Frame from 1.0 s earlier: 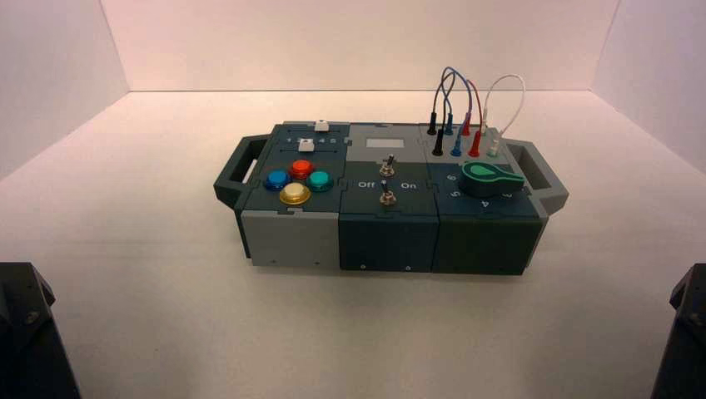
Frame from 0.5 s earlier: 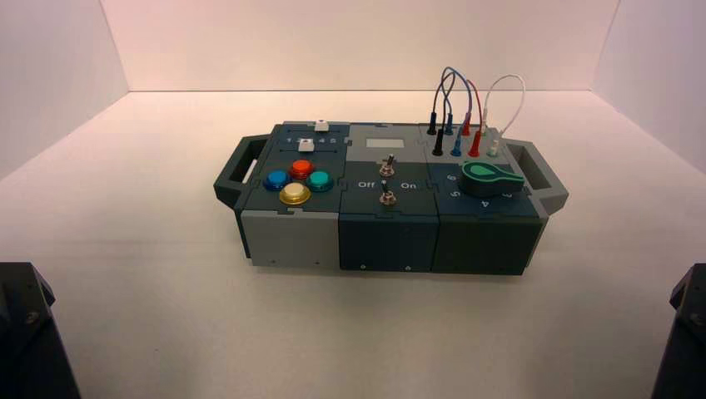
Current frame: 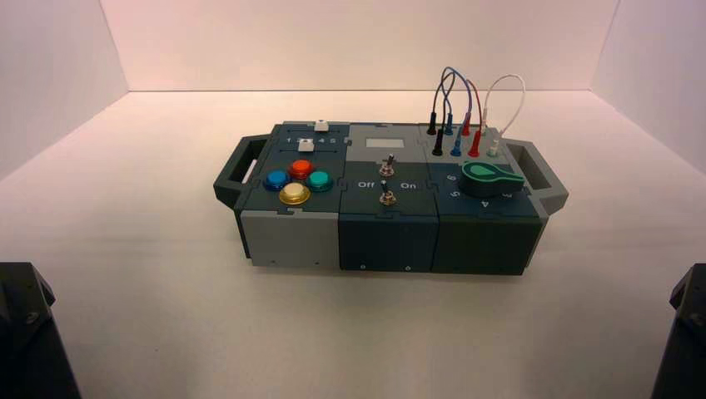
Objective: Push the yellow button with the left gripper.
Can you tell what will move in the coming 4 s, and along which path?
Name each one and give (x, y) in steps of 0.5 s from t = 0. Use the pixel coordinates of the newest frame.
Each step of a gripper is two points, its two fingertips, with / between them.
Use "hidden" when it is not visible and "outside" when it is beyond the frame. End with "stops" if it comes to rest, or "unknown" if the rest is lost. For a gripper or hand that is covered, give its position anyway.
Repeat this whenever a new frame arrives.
robot's left gripper: outside outside outside (230, 34)/(231, 34) (277, 121)/(278, 121) (298, 163)/(299, 163) (303, 185)/(303, 185) (304, 186)/(304, 186) (304, 198)/(304, 198)
robot's right gripper: outside outside outside outside (505, 8)/(505, 8) stops

